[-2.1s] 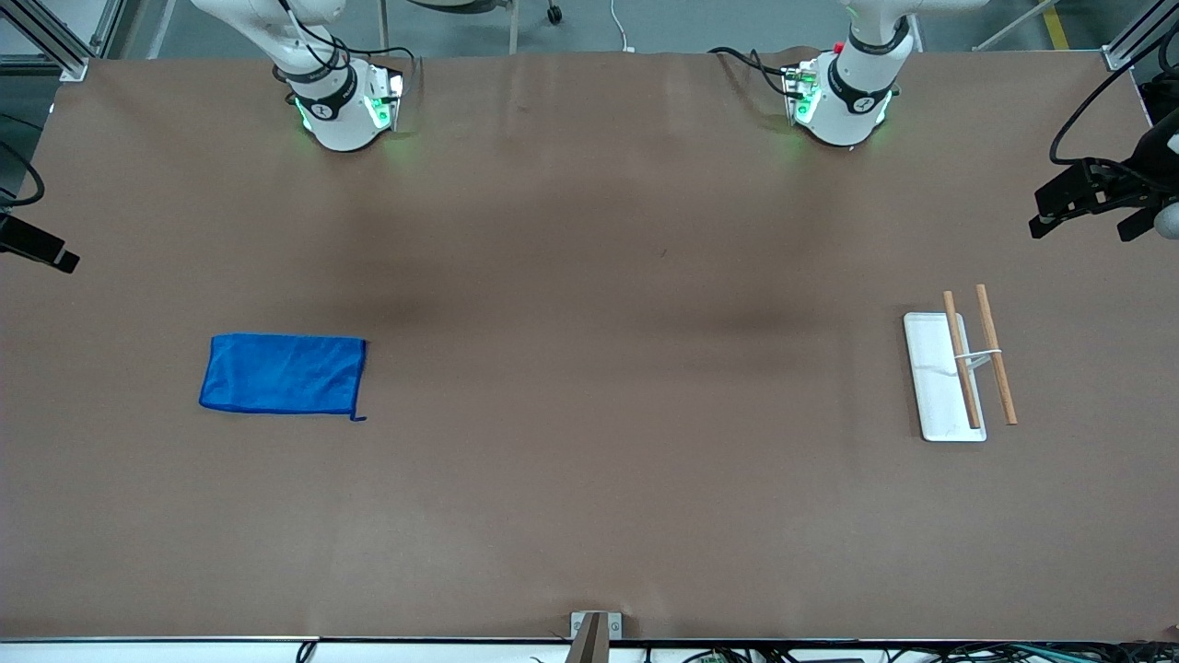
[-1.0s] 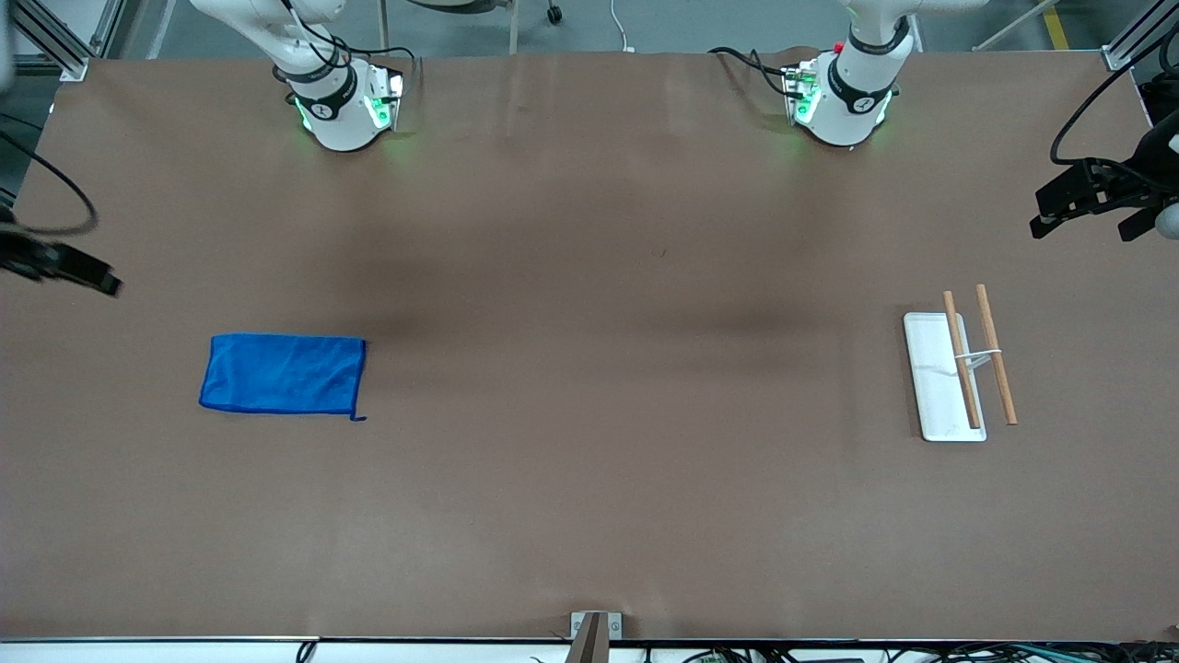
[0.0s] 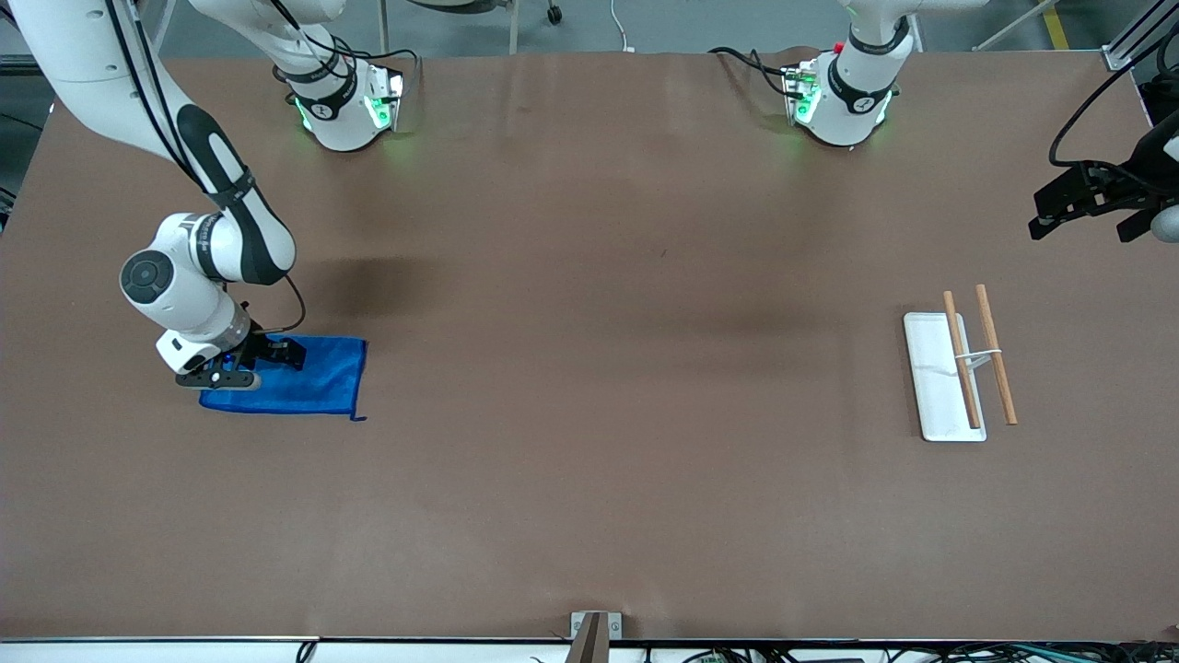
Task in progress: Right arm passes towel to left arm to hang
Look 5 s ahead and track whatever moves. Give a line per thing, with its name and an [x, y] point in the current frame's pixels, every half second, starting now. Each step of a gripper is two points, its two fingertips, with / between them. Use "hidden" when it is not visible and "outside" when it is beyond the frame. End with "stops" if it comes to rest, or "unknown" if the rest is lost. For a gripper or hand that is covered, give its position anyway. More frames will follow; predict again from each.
blue towel: [284, 374] [284, 374] [282, 375] [275, 368] [324, 351] [435, 334] [546, 317] [622, 287] [688, 254] [747, 224] [740, 233]
robot's left gripper: [1035, 233]/[1116, 235] [1034, 235]/[1114, 238] [1034, 237]/[1113, 239] [1031, 239]/[1111, 241] [1022, 233]/[1102, 237] [968, 225]/[1029, 239] [905, 214]/[932, 239] [846, 232]/[843, 254] [834, 201]/[814, 227] [773, 206]/[752, 231] [749, 221]/[731, 246]
robot's right gripper: [249, 364]/[294, 365] [246, 365]/[290, 365] [257, 369]/[278, 369] [259, 352]/[262, 352] [252, 350]/[255, 349] [378, 338]/[380, 338] [528, 311]/[529, 311] [648, 248]/[650, 247] [708, 205]/[709, 204] [748, 215]/[749, 214] [748, 221]/[749, 221]

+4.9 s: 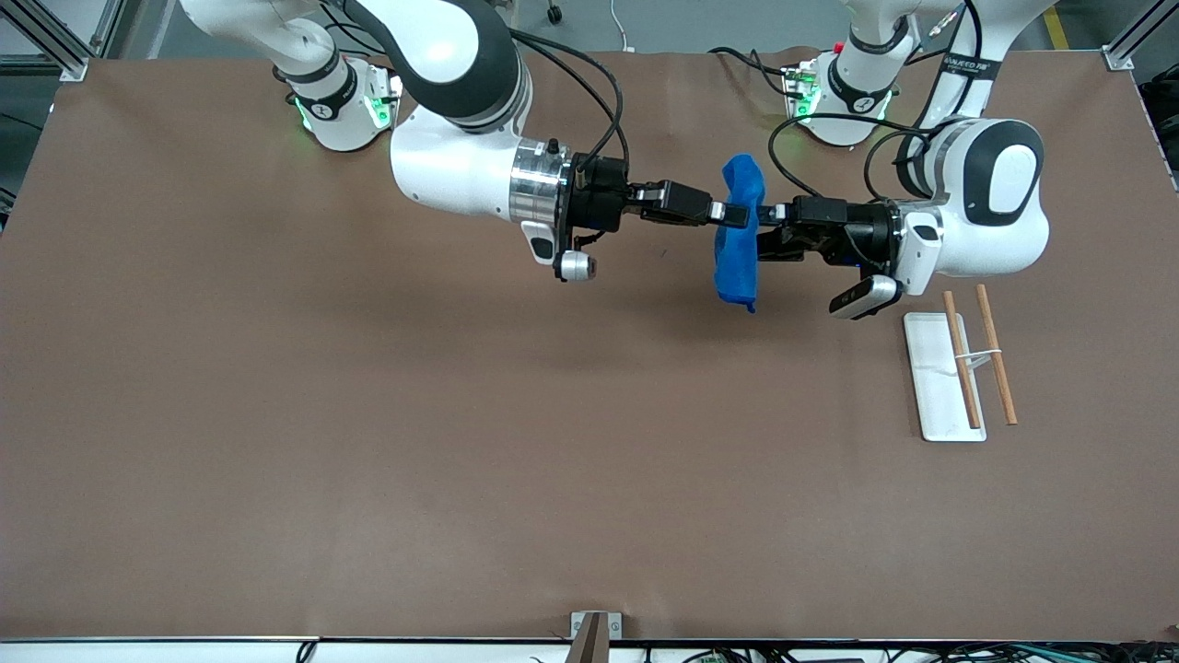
blue towel: [739, 232] [742, 237] [746, 239] [734, 276] [812, 321] [904, 345] [980, 358] [1012, 347] [996, 348] [982, 348] [971, 349]
robot's left gripper: [746, 217]/[728, 242] [755, 243]/[744, 259] [756, 258]/[756, 258] [769, 261]/[769, 261] [825, 282]/[825, 283] [937, 339]/[937, 339] [1050, 336]/[1051, 336] [1119, 314]/[1120, 314] [1079, 335]/[1082, 334] [1053, 348]/[1072, 344] [1049, 352]/[1105, 350]
robot's right gripper: [748, 220]/[750, 219] [748, 222]/[749, 221] [748, 222]/[749, 221] [740, 231]/[744, 229] [642, 286]/[661, 280] [505, 351]/[536, 344] [299, 376]/[345, 369] [130, 329]/[191, 334] [13, 255]/[86, 270] outside/[63, 231] outside/[60, 240]

